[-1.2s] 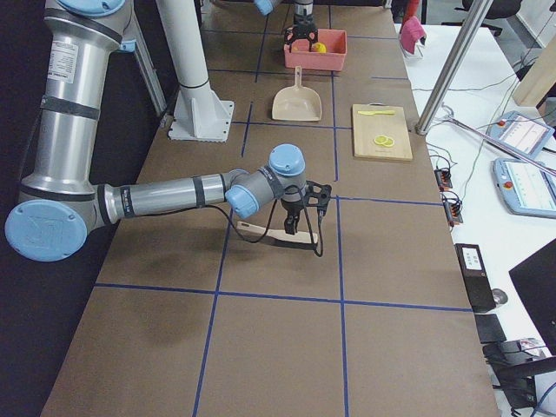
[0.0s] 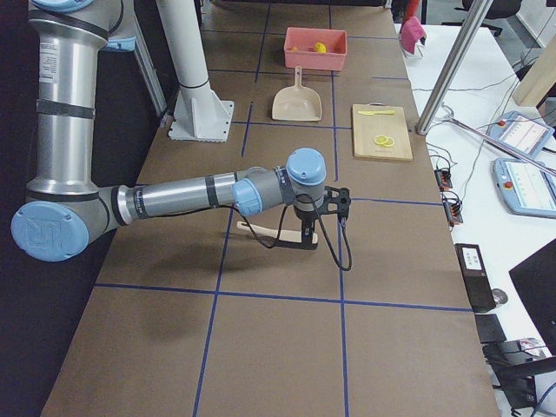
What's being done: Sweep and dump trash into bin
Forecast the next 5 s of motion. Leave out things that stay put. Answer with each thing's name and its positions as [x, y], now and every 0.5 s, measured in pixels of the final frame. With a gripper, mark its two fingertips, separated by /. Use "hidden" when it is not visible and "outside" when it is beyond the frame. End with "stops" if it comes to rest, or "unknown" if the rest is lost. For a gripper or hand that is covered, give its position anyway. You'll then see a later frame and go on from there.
robot's right gripper: [311, 214]/[309, 241] [295, 247]/[297, 277] [291, 258]/[291, 289] [293, 256]/[293, 287] [293, 256]/[293, 287] [293, 257]/[293, 287] [293, 258]/[292, 289] [293, 259]/[292, 290] [292, 261]/[291, 292] [291, 267]/[289, 298] [292, 267]/[290, 299]

